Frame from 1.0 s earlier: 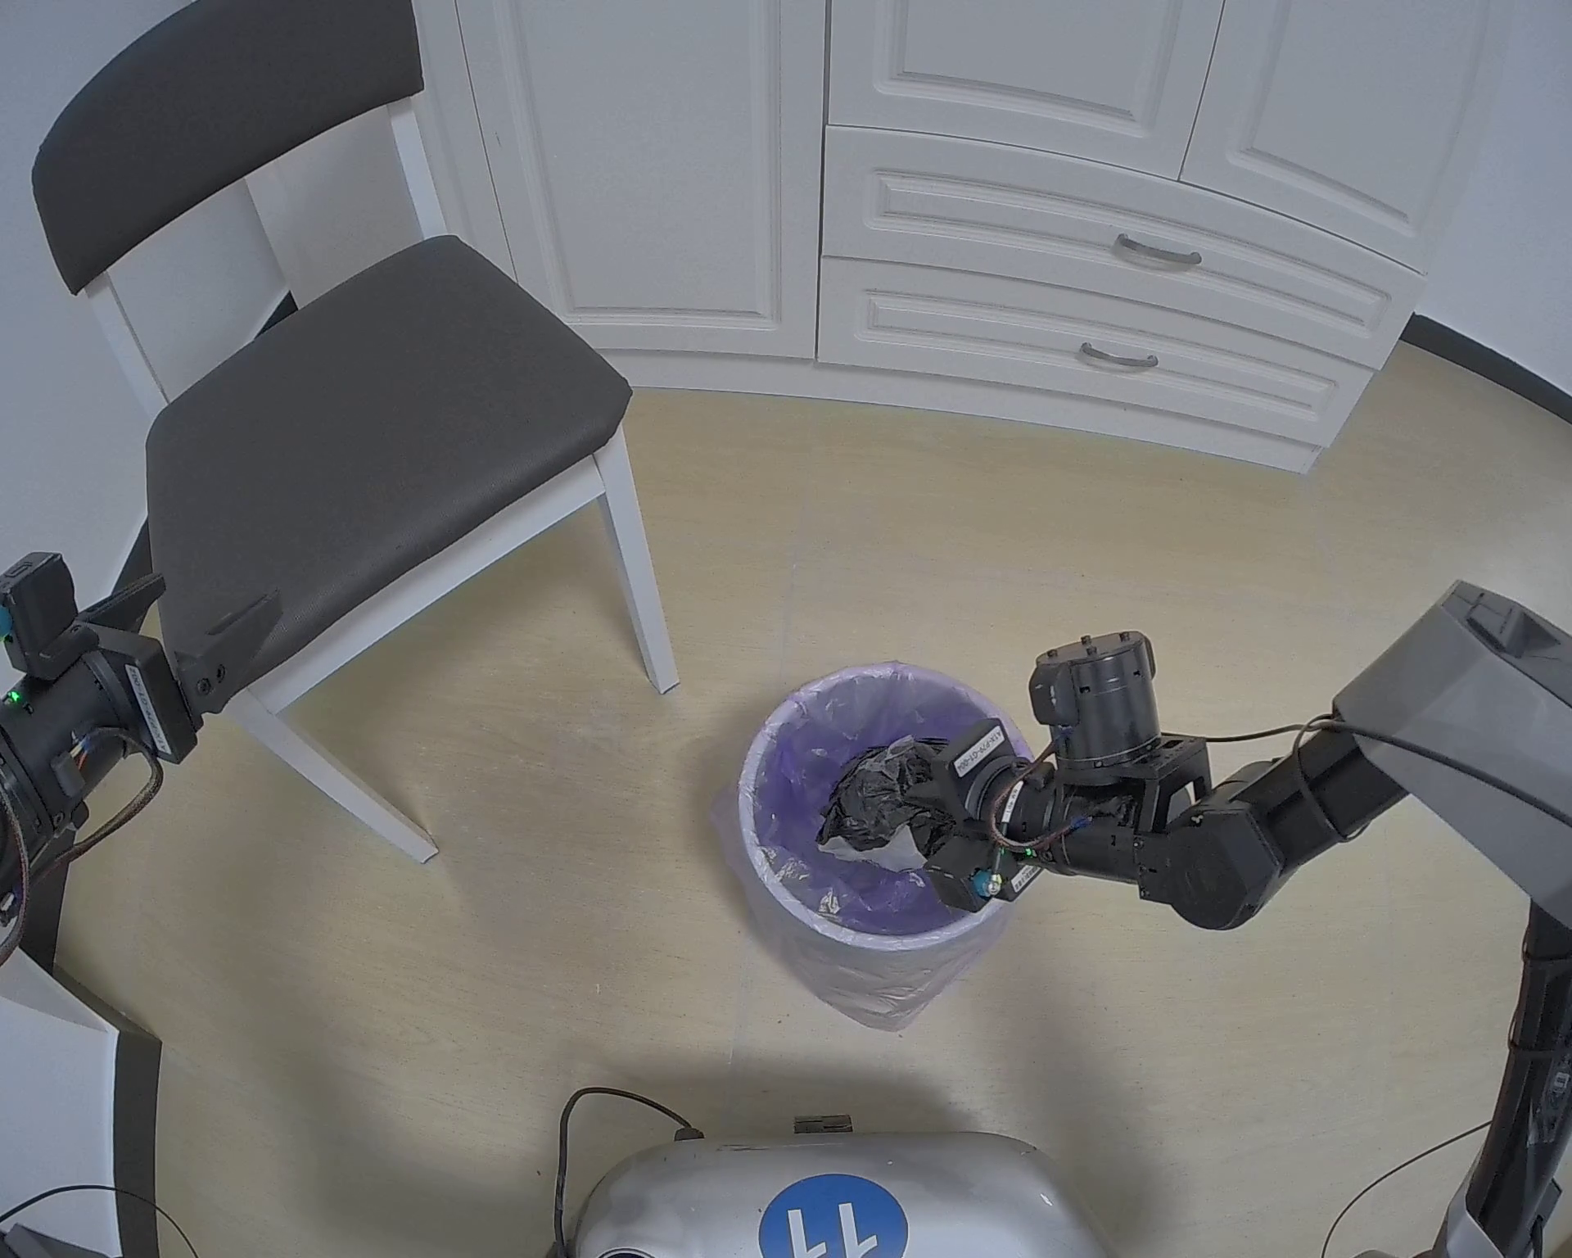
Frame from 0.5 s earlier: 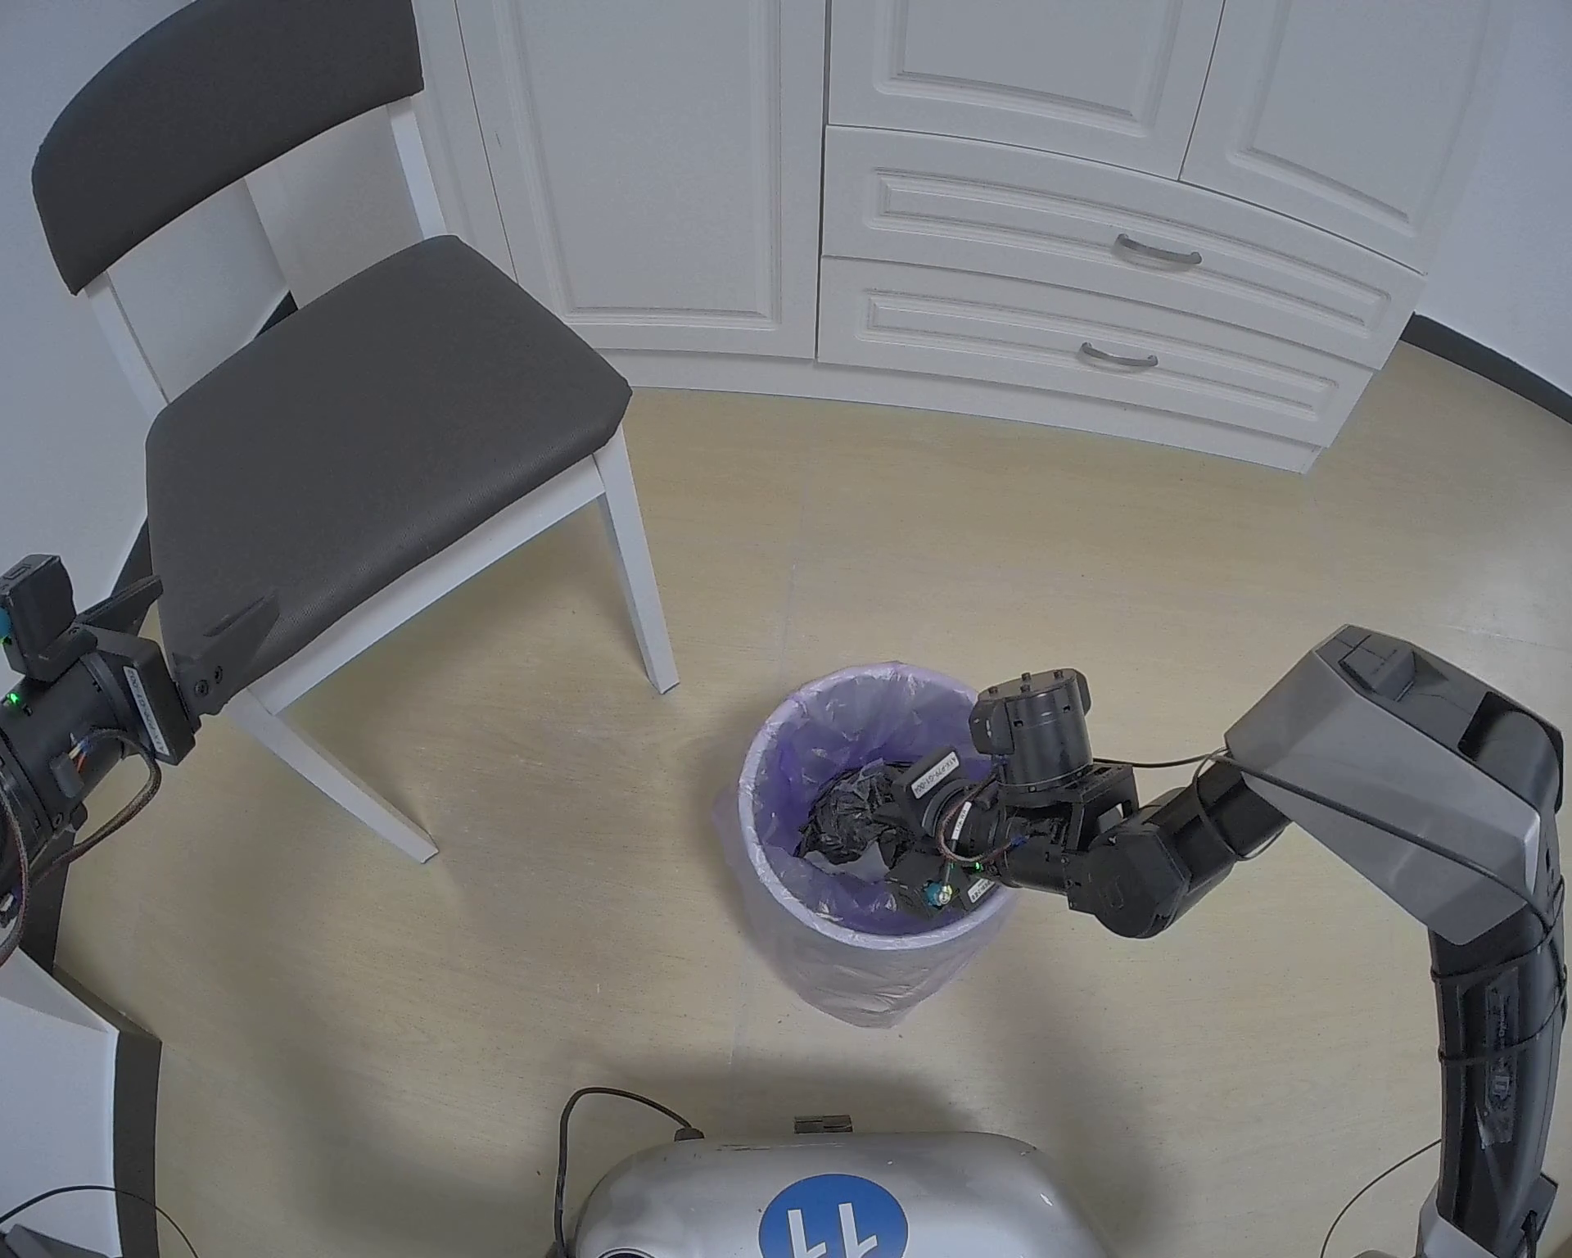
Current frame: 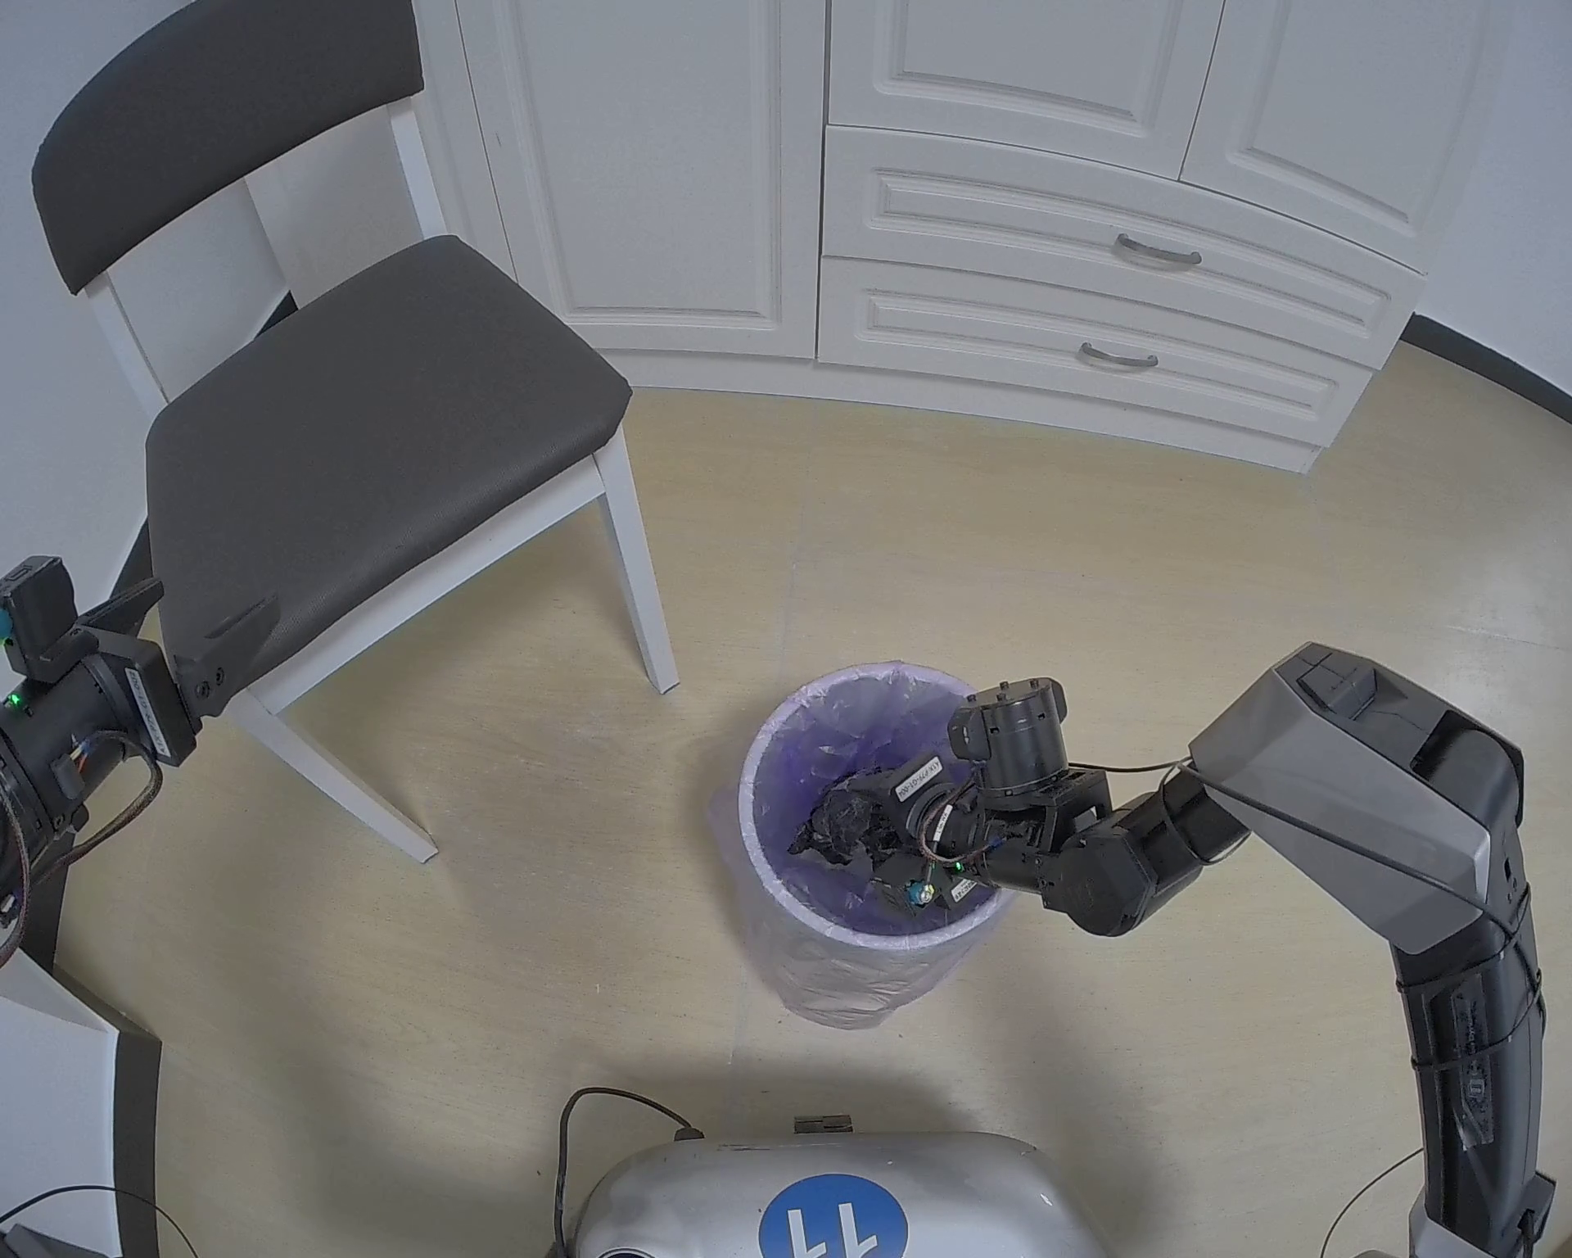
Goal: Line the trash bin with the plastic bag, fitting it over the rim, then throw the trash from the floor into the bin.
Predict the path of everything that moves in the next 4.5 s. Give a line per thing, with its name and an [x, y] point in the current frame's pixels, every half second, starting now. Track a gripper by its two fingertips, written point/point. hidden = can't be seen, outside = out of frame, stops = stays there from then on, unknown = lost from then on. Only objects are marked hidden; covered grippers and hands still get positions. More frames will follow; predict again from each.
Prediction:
robot's left gripper: [157, 588]/[267, 599] [160, 593]/[271, 605] [176, 622]/[290, 645] [181, 657]/[295, 697] [65, 681]/[159, 706] outside/[61, 908] outside/[83, 1050] [40, 1029]/[136, 1073] [63, 1043]/[167, 1099] [65, 1056]/[172, 1104]
robot's right gripper: [888, 849]/[857, 794] [892, 829]/[840, 729] [996, 701]/[993, 551] [1240, 611]/[1341, 524] [1532, 614]/outside outside [1561, 968]/outside [1490, 1043]/[1570, 995] [1470, 1066]/[1556, 996] [1477, 1057]/[1558, 1004]

